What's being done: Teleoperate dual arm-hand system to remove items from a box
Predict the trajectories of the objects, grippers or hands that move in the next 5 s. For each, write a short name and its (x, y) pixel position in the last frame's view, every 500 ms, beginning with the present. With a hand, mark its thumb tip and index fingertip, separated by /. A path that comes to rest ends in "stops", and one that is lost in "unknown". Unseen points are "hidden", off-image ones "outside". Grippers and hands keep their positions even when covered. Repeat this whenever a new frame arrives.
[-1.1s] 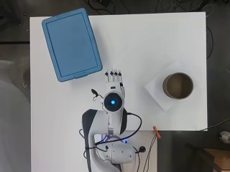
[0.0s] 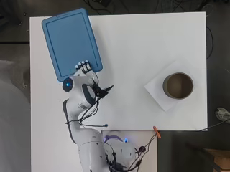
blue plastic lid: (72, 45) (72, 45) (71, 44) (67, 37) (60, 30) (41, 51) (50, 89) (70, 118) (72, 120) (74, 121) (74, 122)
five-fingered robot hand: (80, 75)/(77, 66) (81, 72)/(78, 63) (81, 68)/(78, 59) (75, 57)/(71, 50) (64, 47)/(57, 43) (41, 69)/(32, 70) (45, 104)/(34, 105) (58, 126)/(43, 120) (65, 94)/(56, 84) (71, 61)/(70, 48) (73, 54)/(73, 43)

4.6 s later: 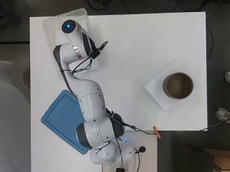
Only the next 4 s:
red and white snack packet: (79, 50) hidden hidden hidden hidden (144, 83) (168, 97) (177, 91) (181, 84)
five-fingered robot hand: (73, 55)/(72, 41) (74, 54)/(73, 43) (75, 54)/(74, 45) (86, 58)/(86, 50) (112, 68)/(112, 60) (140, 85)/(143, 76) (163, 99)/(169, 91) (171, 95)/(182, 83) (175, 93)/(194, 73)

